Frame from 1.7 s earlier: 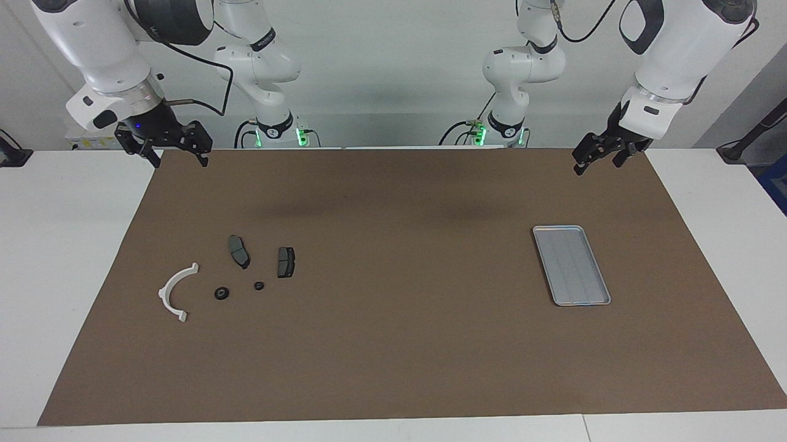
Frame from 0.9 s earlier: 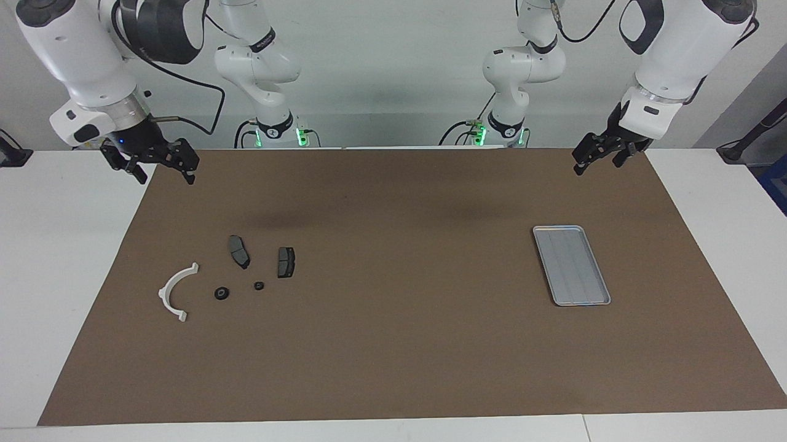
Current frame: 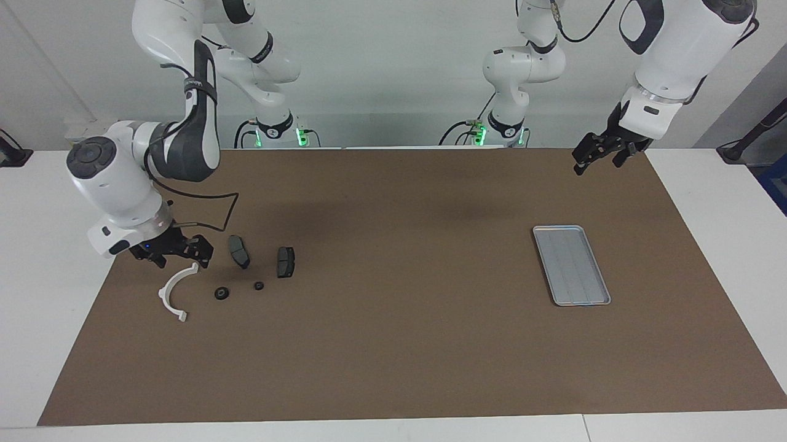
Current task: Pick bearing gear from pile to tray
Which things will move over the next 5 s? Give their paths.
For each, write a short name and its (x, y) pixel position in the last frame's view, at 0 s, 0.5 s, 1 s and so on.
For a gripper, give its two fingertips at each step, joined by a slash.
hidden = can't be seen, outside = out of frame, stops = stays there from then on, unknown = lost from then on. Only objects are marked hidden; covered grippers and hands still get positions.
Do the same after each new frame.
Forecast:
larger black bearing gear: (221, 293) (221, 293) (221, 293) (221, 293) (221, 293) (221, 293) (222, 293) (223, 295) (250, 281) (325, 255) (403, 231)
robot's right gripper: (165, 265)/(204, 265) (182, 289)/(220, 288) (192, 300)/(229, 299) (200, 304)/(237, 302) (203, 298)/(239, 296) (205, 295)/(237, 292) (213, 294)/(234, 292) (218, 294)/(231, 293) (229, 287)/(244, 285) (349, 243)/(363, 242) (397, 234)/(410, 233)

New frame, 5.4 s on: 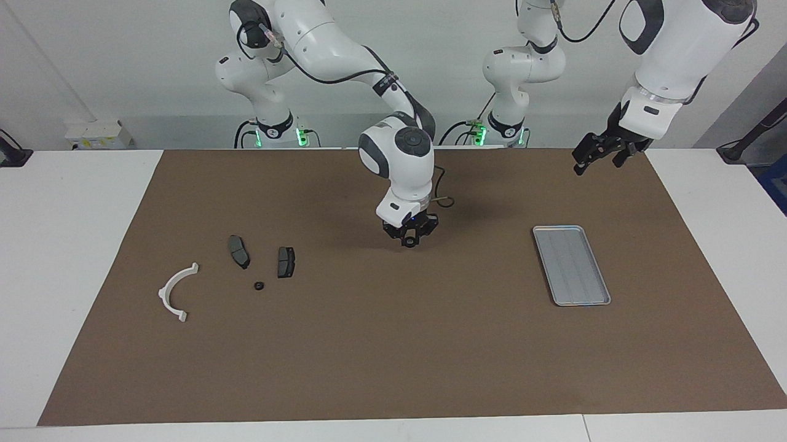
robot's left gripper: (581, 171)/(617, 164) (581, 171)/(617, 164) (581, 171)/(617, 164) (580, 171)/(616, 164) (578, 173)/(612, 163) (529, 191)/(562, 181) (471, 239)/(501, 227) (416, 264)/(445, 252) (398, 256)/(426, 242) stops
robot's right gripper: (404, 244)/(416, 243) (400, 249)/(412, 248) (394, 250)/(413, 248) (310, 264)/(345, 262) (251, 281)/(285, 277) (226, 284)/(258, 280) (234, 284)/(264, 279) (236, 284)/(267, 279) stops

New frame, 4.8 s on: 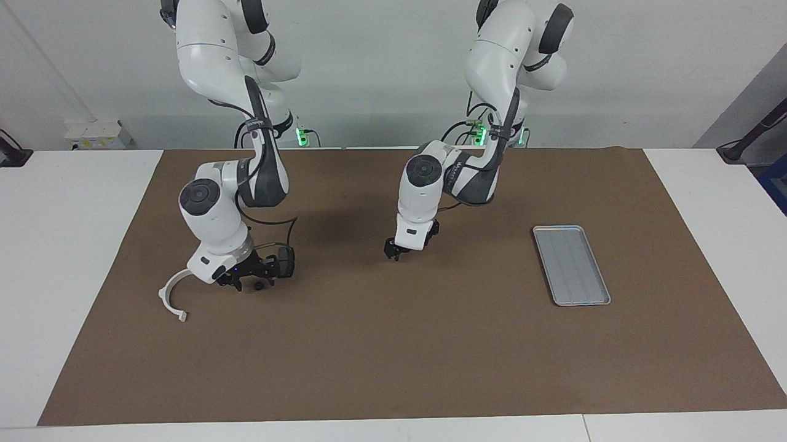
larger black bearing gear: (405, 247) (405, 247) (405, 247) (405, 247) (401, 249) (417, 250) (480, 246) (533, 248) (550, 247) stops
smaller black bearing gear: (258, 286) (258, 286) (258, 286) (258, 286) (258, 287) (256, 287) (272, 275) (364, 234) (397, 219) (402, 231) (402, 237)
robot's left gripper: (395, 260)/(422, 245) (396, 261)/(421, 246) (393, 260)/(419, 245) (393, 259)/(416, 246) (398, 257)/(409, 251) (411, 258)/(421, 252) (483, 251)/(493, 245) (534, 253)/(546, 250) (549, 253)/(561, 251) stops
robot's right gripper: (241, 288)/(271, 283) (243, 286)/(272, 282) (244, 285)/(273, 280) (253, 285)/(266, 283) (254, 286)/(263, 285) (247, 288)/(257, 286) (266, 275)/(276, 273) (360, 232)/(369, 232) (394, 219)/(402, 220) (402, 233)/(410, 234) (399, 237)/(407, 237)

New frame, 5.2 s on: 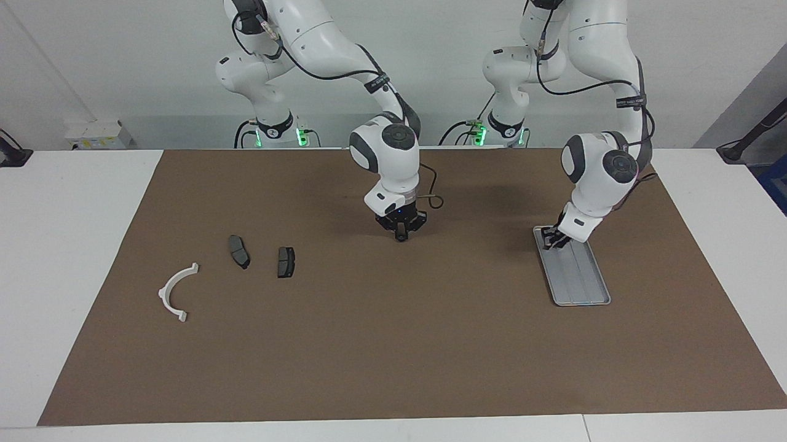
smaller black bearing gear: (401, 238) (401, 238) (401, 238) (401, 238) (401, 238) (401, 238) (401, 238) (401, 238) (401, 238) (399, 240) (415, 246)
robot's left gripper: (549, 248)/(562, 246) (546, 251)/(577, 246) (522, 253)/(551, 246) (458, 244)/(486, 231) (398, 253)/(426, 239) (391, 250)/(418, 235) (388, 250)/(414, 236) (387, 249)/(413, 235) (389, 248)/(407, 238) (394, 246)/(401, 242) (409, 251)/(416, 247)
robot's right gripper: (398, 238)/(406, 238) (396, 238)/(407, 238) (377, 243)/(403, 245) (276, 257)/(309, 257) (188, 212)/(233, 211) (162, 192)/(208, 191) (156, 176)/(203, 174) (155, 172)/(200, 171) stops

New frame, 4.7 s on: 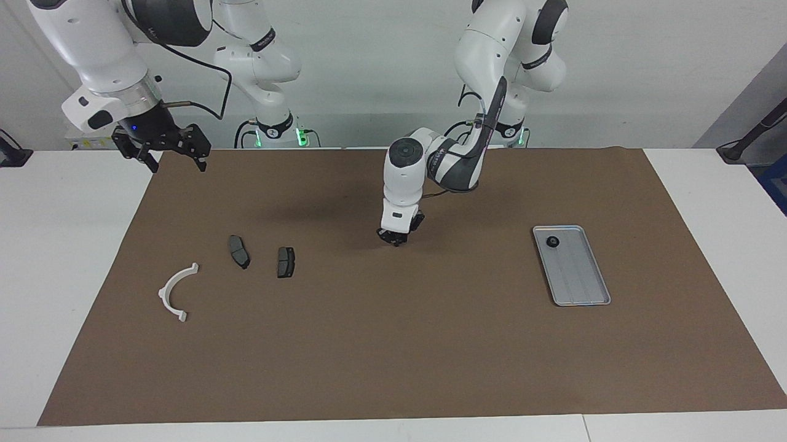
smaller black bearing gear: (397, 241) (429, 250) (496, 256) (555, 267) (574, 274) stops
robot's left gripper: (395, 245)/(402, 242) (426, 255)/(432, 250) (496, 261)/(504, 257) (559, 272)/(567, 269) (578, 280)/(585, 278) (579, 280)/(586, 277) (577, 279)/(586, 276) (579, 280)/(606, 271) (597, 227)/(629, 217) (600, 192)/(634, 183) (595, 183)/(629, 174)

